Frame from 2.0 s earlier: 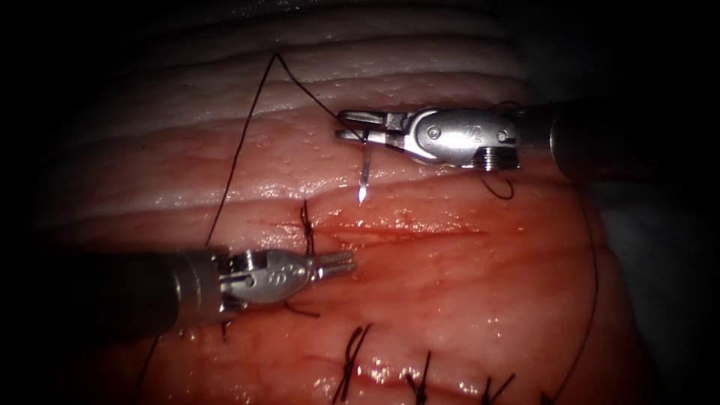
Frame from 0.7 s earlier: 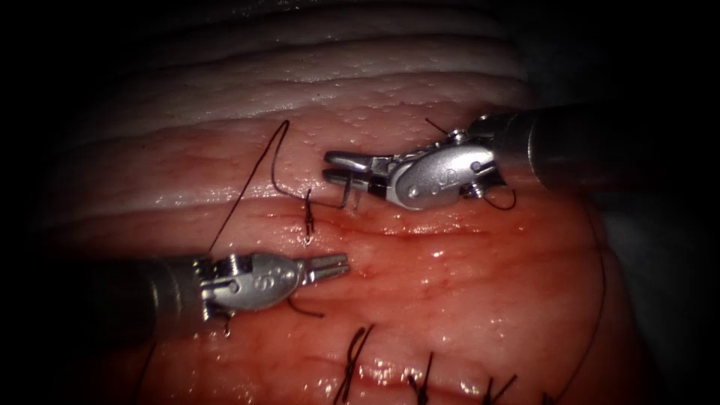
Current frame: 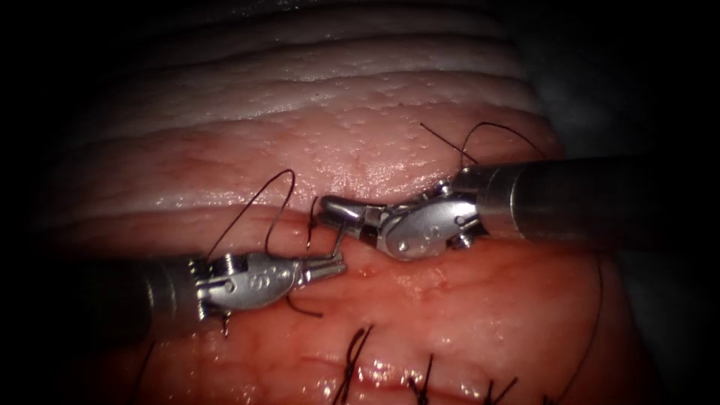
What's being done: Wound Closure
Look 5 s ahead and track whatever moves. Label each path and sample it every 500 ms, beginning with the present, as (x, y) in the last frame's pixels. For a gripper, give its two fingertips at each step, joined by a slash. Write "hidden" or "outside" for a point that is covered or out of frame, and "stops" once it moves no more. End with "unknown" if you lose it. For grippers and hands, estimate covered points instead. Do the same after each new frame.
curved suture needle with black thread: (339, 237) (342, 233) (343, 232) (339, 236) (341, 242) (341, 250) (341, 257) (339, 269) (336, 281) (338, 286) (344, 299)
left gripper: (342, 259)/(344, 269) (341, 259)/(343, 270) (340, 259)/(342, 270) (339, 259)/(342, 271) (338, 259)/(340, 272) (338, 263)/(340, 275) (337, 273)/(340, 284) (331, 289)/(333, 299) (324, 305)/(326, 314) (325, 310)/(327, 320) (324, 311)/(326, 321)
right gripper: (322, 202)/(318, 217) (322, 195)/(318, 212) (321, 192)/(316, 210) (316, 198)/(312, 216) (317, 207)/(313, 225) (315, 216)/(311, 235) (314, 224)/(311, 242) (313, 239)/(311, 257) (312, 253)/(312, 273) (314, 257)/(313, 278) (321, 277)/(323, 295)

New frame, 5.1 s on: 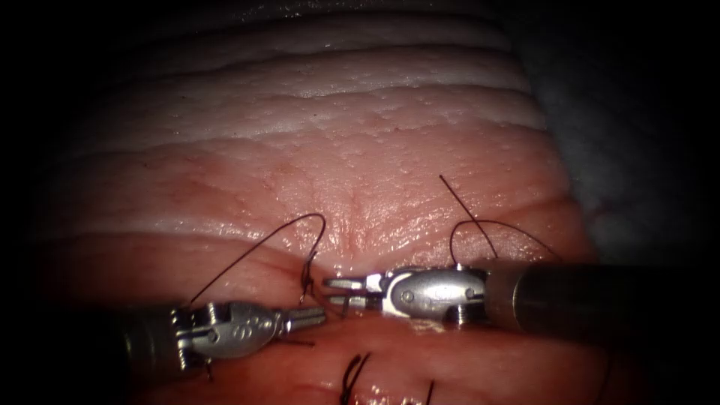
curved suture needle with black thread: (345, 303) (354, 297) (358, 247) (366, 213) (364, 196) (354, 224) (343, 252) (343, 271) (351, 239) (351, 239) (352, 252)
left gripper: (324, 311)/(325, 321) (325, 311)/(327, 321) (345, 285)/(348, 295) (356, 286)/(358, 295) (348, 300)/(350, 309) (345, 301)/(347, 310) stops
right gripper: (323, 281)/(325, 299) (332, 276)/(332, 295) (328, 223)/(326, 242) (335, 189)/(334, 209) (334, 162)/(333, 182) (323, 187)/(322, 206) (312, 213)/(310, 229) (306, 223)/(307, 258) (325, 185)/(324, 233) (332, 160)/(323, 211) (329, 184)/(322, 221)

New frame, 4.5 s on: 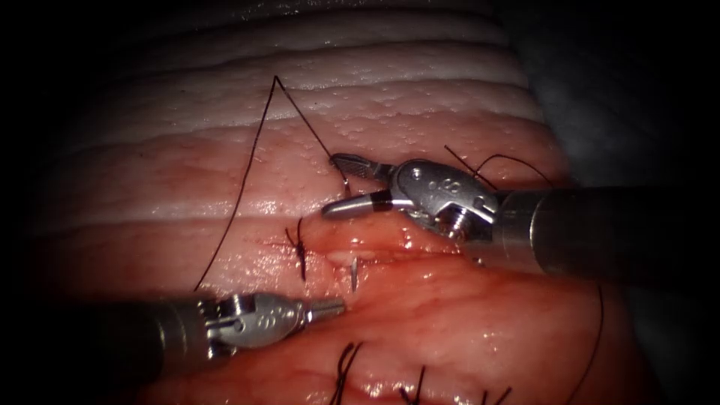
curved suture needle with black thread: (351, 239) (352, 252) (354, 265) (355, 269) (356, 258) (358, 246) (357, 251) (357, 260) (354, 239) (347, 174) (344, 153)
left gripper: (342, 301)/(344, 311) (342, 301)/(343, 311) (341, 301)/(343, 311) (347, 295)/(348, 306) (361, 279)/(363, 293) (375, 263)/(377, 279) (377, 270)/(378, 286) (376, 282)/(374, 299) (375, 261)/(373, 280) (373, 191)/(373, 214) (371, 175)/(372, 198)
right gripper: (332, 160)/(323, 211) (329, 184)/(322, 221) (327, 207)/(320, 230) (334, 215)/(328, 232) (355, 200)/(348, 225) (376, 184)/(368, 219) (385, 190)/(378, 226) (391, 201)/(385, 237) (395, 207)/(389, 243) (396, 209)/(389, 245) (400, 209)/(395, 241)

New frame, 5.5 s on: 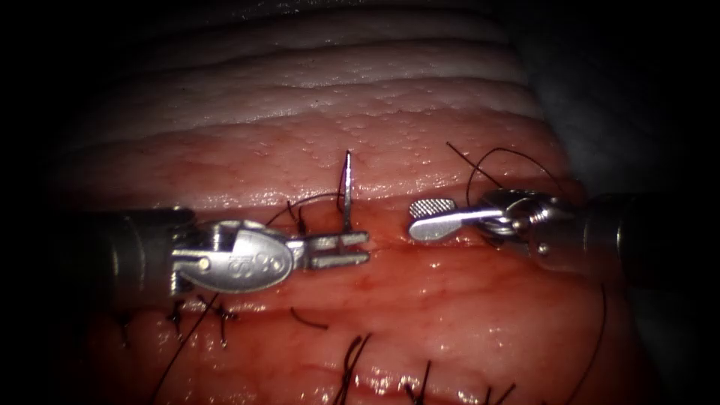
curved suture needle with black thread: (348, 197) (364, 228) (366, 230) (369, 232) (373, 234) (388, 236) (401, 230) (394, 238) (388, 247) (386, 236) (362, 223)
left gripper: (367, 237)/(368, 258) (382, 269)/(384, 287) (387, 269)/(388, 287) (391, 269)/(392, 288) (388, 259)/(391, 292) (352, 209)/(371, 313) (350, 236)/(350, 246) (350, 234)/(348, 241) (350, 232)/(347, 236) (336, 254)/(333, 260) (339, 264)/(334, 269)
right gripper: (409, 208)/(409, 232) (385, 215)/(388, 232) (370, 219)/(371, 232) (355, 223)/(354, 232) (347, 224)/(344, 230) (363, 213)/(361, 219) (377, 197)/(375, 206) (370, 202)/(368, 213) (364, 207)/(362, 219) (362, 195)/(360, 208) (344, 173)/(341, 188)

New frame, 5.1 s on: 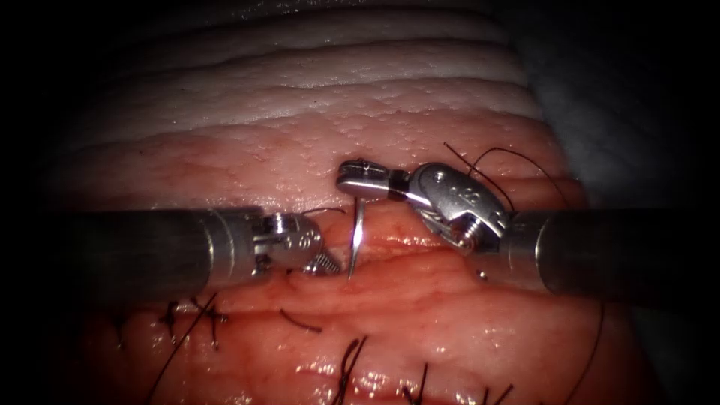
curved suture needle with black thread: (358, 220) (358, 227) (357, 235) (352, 229) (353, 220) (354, 219) (356, 219) (354, 220) (351, 227) (350, 246) (348, 261)
left gripper: (340, 266)/(334, 271) (344, 265)/(332, 272) (350, 263)/(330, 272) (343, 273)/(342, 300) (344, 313)/(345, 327) (347, 307)/(345, 320) (348, 311)/(345, 321) (348, 309)/(345, 319) (348, 311)/(346, 320) (340, 321)/(338, 329) (334, 329)/(332, 336)
right gripper: (340, 169)/(338, 183) (341, 178)/(338, 194) (341, 194)/(338, 210) (337, 193)/(333, 209) (341, 178)/(338, 192) (341, 177)/(338, 192) (340, 167)/(337, 182) (335, 166)/(332, 179) (329, 178)/(328, 191) (327, 205)/(326, 218) (325, 226)/(323, 238)

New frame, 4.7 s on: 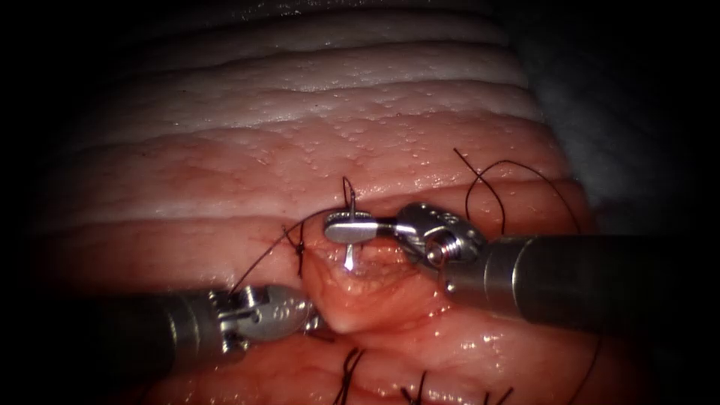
curved suture needle with black thread: (349, 256) (348, 263) (342, 273) (346, 258) (359, 226) (361, 224) (358, 227) (351, 229) (330, 254) (313, 277) (310, 281)
left gripper: (334, 327)/(332, 334) (334, 330)/(332, 337) (338, 325)/(336, 337) (340, 301)/(339, 319) (347, 262)/(348, 291) (374, 254)/(374, 295) (374, 258)/(373, 275) (362, 237)/(359, 252) (346, 253)/(340, 268) (331, 281)/(323, 298) (322, 300)/(316, 321)
right gripper: (326, 218)/(325, 232) (324, 231)/(322, 242) (316, 243)/(315, 253) (336, 228)/(336, 242) (385, 195)/(388, 215) (397, 203)/(401, 223) (395, 221)/(396, 249) (382, 247)/(380, 293) (380, 253)/(376, 305) (376, 249)/(371, 299) (360, 243)/(355, 293)

